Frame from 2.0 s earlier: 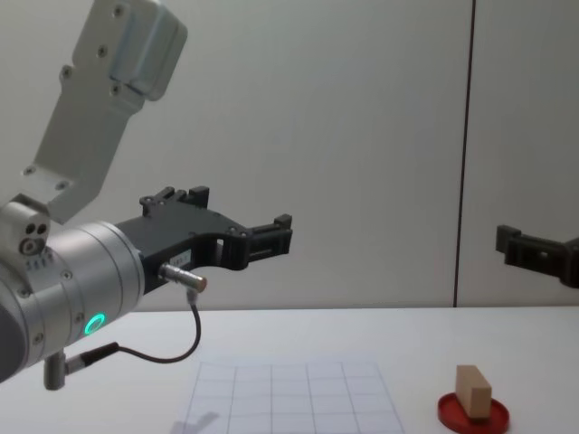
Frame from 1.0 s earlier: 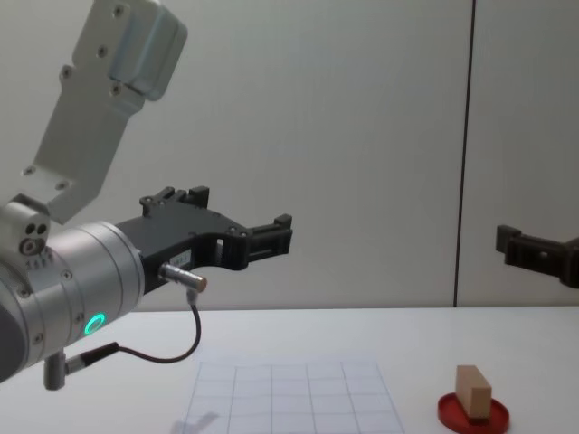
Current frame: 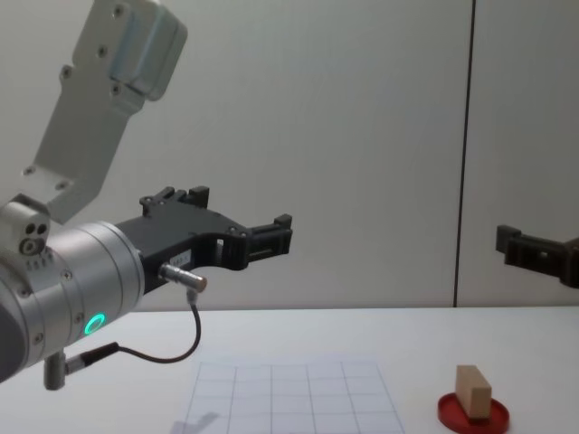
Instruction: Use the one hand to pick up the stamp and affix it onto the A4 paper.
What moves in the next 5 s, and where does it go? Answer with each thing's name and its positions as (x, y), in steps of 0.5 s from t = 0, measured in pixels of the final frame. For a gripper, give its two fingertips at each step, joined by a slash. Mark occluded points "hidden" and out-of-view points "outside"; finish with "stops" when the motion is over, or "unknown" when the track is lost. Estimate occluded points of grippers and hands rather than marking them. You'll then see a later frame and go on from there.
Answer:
robot's right gripper: (498, 235)/(577, 220) (498, 234)/(577, 220) (492, 250)/(575, 238) (487, 280)/(570, 268) (484, 304)/(564, 292) (468, 319)/(544, 307) (454, 334)/(531, 324) (443, 349)/(519, 340) (443, 361)/(519, 353) (442, 371)/(518, 364) (437, 375)/(512, 369)

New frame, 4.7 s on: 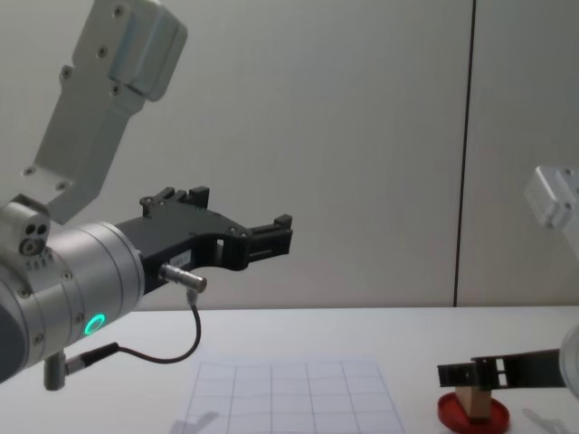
wooden block stamp: (473, 392) (473, 392) (473, 392) (473, 392) (476, 392) (481, 392) (482, 392) (486, 397) (491, 403) (489, 393) (463, 352)
round red ink pad: (473, 414) (473, 414) (473, 414) (473, 414) (476, 414) (481, 413) (482, 414) (485, 415) (489, 418) (488, 413) (486, 409)
robot's right gripper: (440, 373)/(515, 367) (437, 376)/(511, 370) (435, 381)/(510, 375) (437, 384)/(504, 379) (453, 383)/(487, 380) (462, 383)/(479, 382) (462, 383)/(479, 382) (466, 392)/(484, 390) (472, 402)/(490, 400) (473, 398)/(491, 396) (457, 332)/(474, 329)

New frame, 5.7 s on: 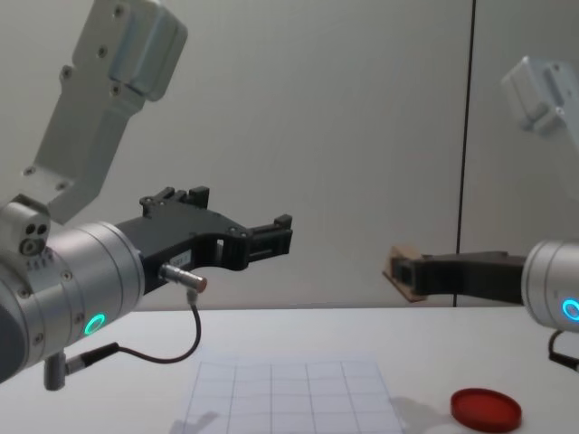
wooden block stamp: (406, 273) (375, 309) (365, 335) (341, 347) (329, 366) (320, 382) (322, 391) (324, 396) (327, 400) (329, 399) (331, 380)
robot's right gripper: (395, 264)/(411, 262) (360, 301)/(374, 296) (350, 331)/(364, 324) (327, 345)/(341, 337) (312, 364)/(326, 357) (305, 382)/(318, 374) (306, 389)/(319, 381) (310, 398)/(323, 390) (313, 405)/(326, 396) (317, 407)/(330, 398) (316, 382)/(329, 374)

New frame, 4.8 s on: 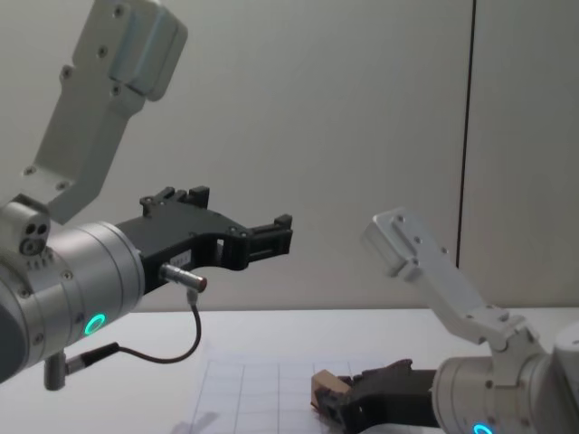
wooden block stamp: (331, 396) (330, 356) (352, 326) (397, 325) (433, 339) (460, 357) (481, 371) (489, 376) (488, 379) (483, 383) (484, 384)
robot's right gripper: (317, 398)/(331, 389) (313, 354)/(327, 347) (333, 317)/(348, 312) (388, 322)/(402, 316) (419, 337)/(435, 331) (445, 354)/(461, 349) (469, 369)/(486, 366) (473, 366)/(490, 365) (472, 371)/(489, 369) (462, 371)/(489, 369) (444, 372)/(504, 367)

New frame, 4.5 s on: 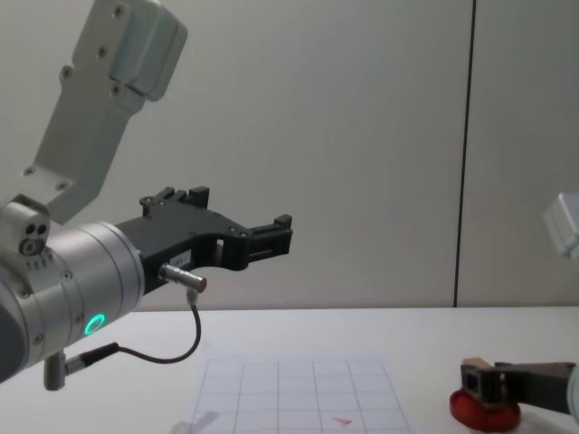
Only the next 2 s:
robot's right gripper: (462, 371)/(489, 369) (444, 372)/(504, 367) (455, 348)/(527, 340) (482, 289)/(558, 278) (497, 238)/(577, 224)

